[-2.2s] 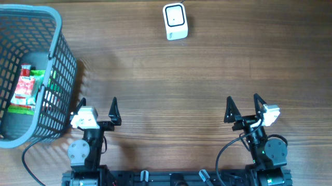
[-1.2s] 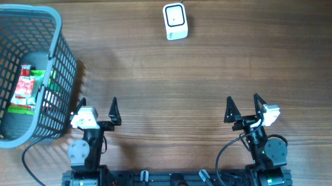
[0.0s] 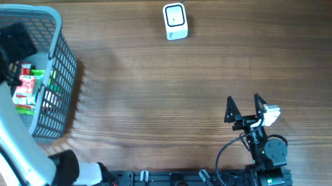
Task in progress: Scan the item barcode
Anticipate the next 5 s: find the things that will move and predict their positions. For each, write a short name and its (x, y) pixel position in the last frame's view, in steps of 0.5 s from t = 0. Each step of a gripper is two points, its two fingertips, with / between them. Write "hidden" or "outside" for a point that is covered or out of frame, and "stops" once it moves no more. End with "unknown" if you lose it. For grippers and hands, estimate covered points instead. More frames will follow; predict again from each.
jar with green lid: (50, 97) (50, 97) (50, 97) (50, 97) (47, 95) (36, 69) (95, 26) (184, 85) (196, 94) stops
small pink-red packet: (25, 86) hidden hidden hidden hidden hidden (29, 80) stops
left gripper: (18, 26)/(34, 51) (27, 49)/(36, 73) (34, 68)/(37, 91) (38, 73)/(37, 94) (40, 78)/(37, 99) (43, 58)/(42, 80) (105, 22)/(105, 47) (193, 81)/(177, 86) (194, 43)/(187, 61) (119, 38)/(123, 59) (29, 48)/(41, 66)

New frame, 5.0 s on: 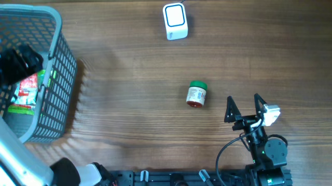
grey plastic basket: (32, 75) (32, 75) (30, 74) (39, 59) (41, 55) stops
red stick sachet: (24, 80) hidden hidden hidden hidden hidden (43, 60) hidden (52, 55) (111, 37) (158, 80)
teal packet: (26, 91) hidden (28, 92) hidden hidden hidden (43, 70) (45, 69) (57, 68) (116, 64) (141, 111)
small pink-red packet: (29, 80) hidden hidden hidden hidden hidden (48, 54) (51, 47) (56, 42) stops
green snack bag: (30, 92) (30, 92) (33, 94) (45, 78) (47, 73) (47, 72) (47, 72) (47, 72) (47, 72) hidden (47, 72)
left gripper: (29, 48)/(41, 66) (66, 57)/(70, 74) (56, 43)/(62, 63) (74, 32)/(77, 53) (81, 25)/(84, 45) (65, 35)/(67, 53) (49, 48)/(51, 63) (51, 57)/(53, 68) (59, 60)/(61, 69) (118, 58)/(118, 70) (167, 75)/(167, 93)

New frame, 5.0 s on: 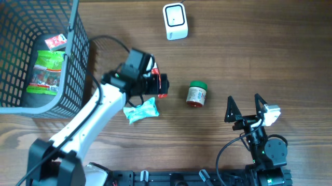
teal packet: (141, 111) (141, 111) (141, 111) (141, 111) (141, 111) (141, 111) (141, 111) (141, 111) (141, 111) (141, 113) (141, 119)
small pink-red packet: (56, 42) hidden (56, 42) hidden hidden (52, 75) hidden hidden hidden hidden hidden
green snack bag: (47, 72) hidden (47, 72) (47, 72) (47, 72) (47, 72) (47, 72) (48, 72) (16, 34) (62, 49) (133, 94)
left gripper: (167, 75)/(167, 93) (87, 15)/(90, 37) (63, 27)/(65, 44) (64, 38)/(63, 53) (62, 50)/(59, 66) (60, 62)/(54, 78) (60, 67)/(54, 81) (58, 71)/(54, 82) outside outside (149, 76)/(149, 92)

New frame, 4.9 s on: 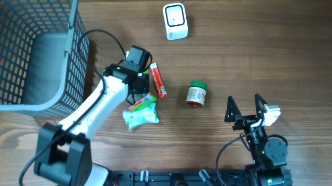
teal packet: (141, 116) (141, 123) stops
small pink-red packet: hidden hidden hidden (149, 70) (152, 67) (154, 86) (153, 99) stops
green snack bag: (137, 91) (128, 99) stops
left gripper: (148, 76)/(147, 92) (155, 75)/(155, 93) (164, 75)/(164, 92) (166, 66)/(163, 74) (167, 66)/(163, 77) (148, 65)/(149, 81) (142, 65)/(143, 82) (157, 67)/(152, 81) (164, 74)/(157, 83) (155, 66)/(155, 85) (143, 69)/(145, 89)
right gripper: (230, 96)/(257, 94) (230, 95)/(257, 93) (231, 95)/(258, 93) (193, 89)/(205, 82) (161, 77)/(166, 65) (167, 88)/(174, 79) (181, 92)/(186, 83) (196, 87)/(198, 72) (200, 85)/(201, 68) (199, 84)/(200, 67) (195, 83)/(203, 71)

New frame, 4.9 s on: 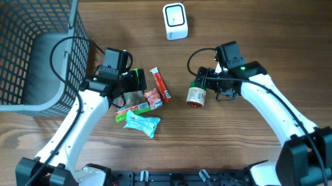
jar with green lid: (197, 94) (197, 94) (196, 94) (196, 94) hidden hidden (194, 88) (196, 88) (197, 88) (194, 91) (194, 92)
right gripper: (196, 84)/(200, 68) (193, 79)/(216, 88) (188, 84)/(211, 89) (186, 86)/(206, 88) (183, 86)/(203, 86) (184, 89)/(204, 88) (178, 86)/(203, 88) (186, 85)/(204, 84) (188, 87)/(206, 89) (187, 90)/(204, 91) (186, 92)/(204, 89)

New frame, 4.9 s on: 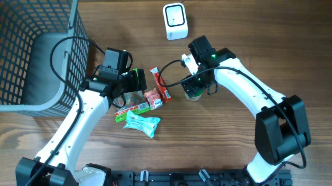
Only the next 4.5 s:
jar with green lid: (194, 92) (196, 91) (198, 90) (198, 90) (199, 88) hidden hidden hidden hidden (267, 78)
right gripper: (186, 92)/(203, 89) (186, 92)/(206, 89) (187, 91)/(208, 89) (187, 91)/(208, 89) (189, 90)/(208, 88) (185, 72)/(203, 70) (177, 43)/(194, 41) (190, 39)/(207, 39) (219, 53)/(236, 55) (248, 67)/(265, 72)

